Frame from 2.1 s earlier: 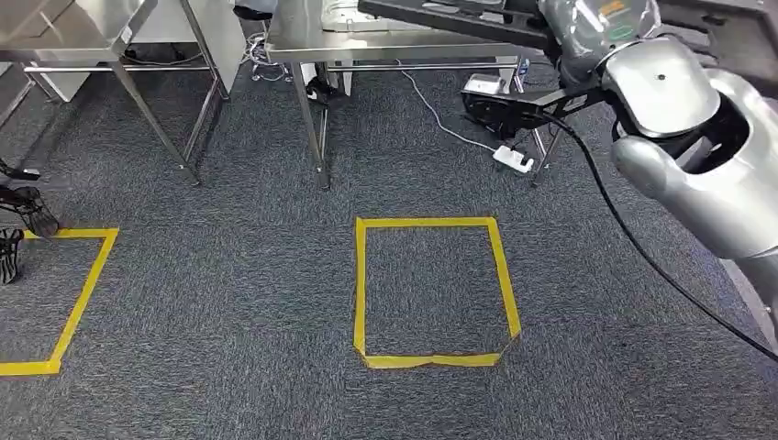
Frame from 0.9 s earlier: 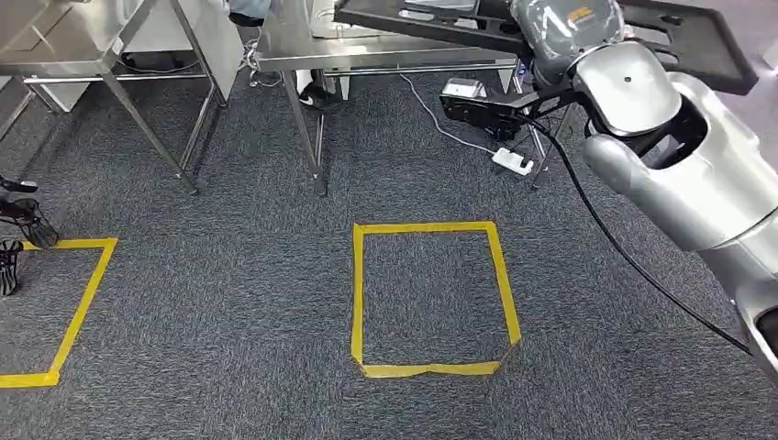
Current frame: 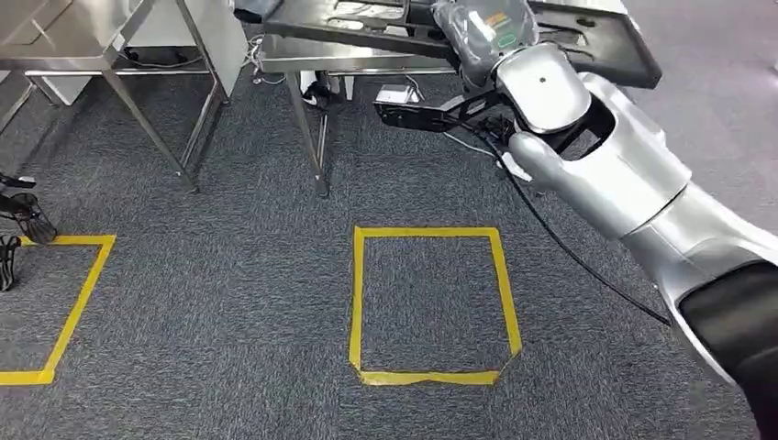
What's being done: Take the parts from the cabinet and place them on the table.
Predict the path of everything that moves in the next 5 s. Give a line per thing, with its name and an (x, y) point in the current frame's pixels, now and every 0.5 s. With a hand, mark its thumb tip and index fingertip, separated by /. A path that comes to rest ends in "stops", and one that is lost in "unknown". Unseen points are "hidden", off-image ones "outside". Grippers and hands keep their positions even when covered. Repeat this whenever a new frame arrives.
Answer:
black plastic licence plate frame: (463, 28) (446, 27) (446, 35) (451, 42) (446, 45) (440, 43) (440, 43) (435, 48) (438, 52) (435, 57) (435, 64)
right robot hand: (456, 39)/(458, 0) (438, 38)/(438, 0) (437, 45)/(437, 2) (441, 51)/(440, 9) (436, 54)/(435, 12) (430, 53)/(429, 11) (429, 52)/(428, 10) (424, 58)/(422, 16) (426, 61)/(425, 19) (423, 66)/(421, 25) (423, 73)/(421, 33)

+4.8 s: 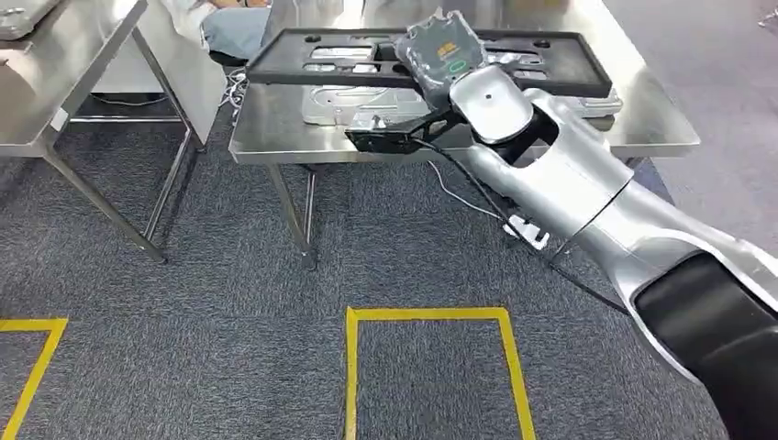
black plastic licence plate frame: (429, 60) (443, 70) (460, 73) (467, 76) (464, 80) (475, 85) (479, 91) (485, 96) (483, 101) (481, 103) (479, 108)
right robot hand: (417, 69)/(415, 29) (432, 79)/(430, 38) (448, 82)/(445, 41) (456, 86)/(453, 45) (453, 90)/(451, 50) (464, 94)/(461, 55) (468, 99)/(466, 59) (475, 104)/(473, 65) (474, 109)/(472, 70) (472, 111)/(470, 73) (471, 116)/(469, 79)
human hand on the left: (241, 4)/(244, 8) (231, 16)/(234, 22) (240, 19)/(244, 25) (231, 28)/(236, 34) (239, 29)/(244, 36) (230, 40)/(235, 46) (228, 42)/(233, 48) (224, 55)/(230, 61) (230, 62)/(235, 68) (227, 69)/(232, 75) (224, 72)/(229, 78)
human hand on the right: (253, 4)/(264, 5) (242, 17)/(254, 17) (249, 21)/(261, 22) (241, 29)/(254, 30) (248, 30)/(261, 32) (238, 39)/(250, 41) (237, 41)/(251, 43) (233, 56)/(246, 57) (240, 61)/(255, 62) (235, 65)/(249, 69) (231, 68)/(244, 72)

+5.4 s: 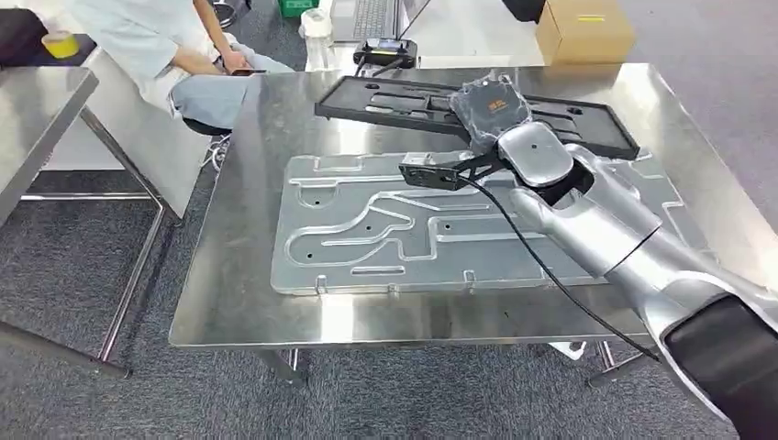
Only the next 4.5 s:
black plastic licence plate frame: (475, 114) (467, 137) (466, 155) (467, 192) (455, 209) (461, 204) (458, 186) (459, 162) (453, 134) (439, 108)
right robot hand: (468, 123)/(467, 86) (466, 145)/(466, 111) (469, 163)/(469, 129) (468, 181)/(452, 124) (473, 187)/(448, 116) (476, 186)/(451, 118) (476, 187)/(451, 118) (473, 188)/(446, 119) stops
human hand on the left: (226, 70)/(231, 78) (229, 70)/(234, 79) (227, 74)/(234, 82) (229, 74)/(237, 82) (229, 75)/(237, 82) (235, 73)/(243, 80) (241, 67)/(251, 73) (255, 56)/(265, 61) (259, 42)/(270, 46) (253, 30)/(264, 34)
human hand on the right: (235, 67)/(249, 70) (238, 69)/(254, 71) (235, 72)/(251, 75) (240, 73)/(255, 75) (240, 74)/(255, 76) (244, 67)/(259, 69) (248, 58)/(262, 59) (261, 47)/(275, 46) (266, 34)/(281, 32) (260, 23)/(276, 21)

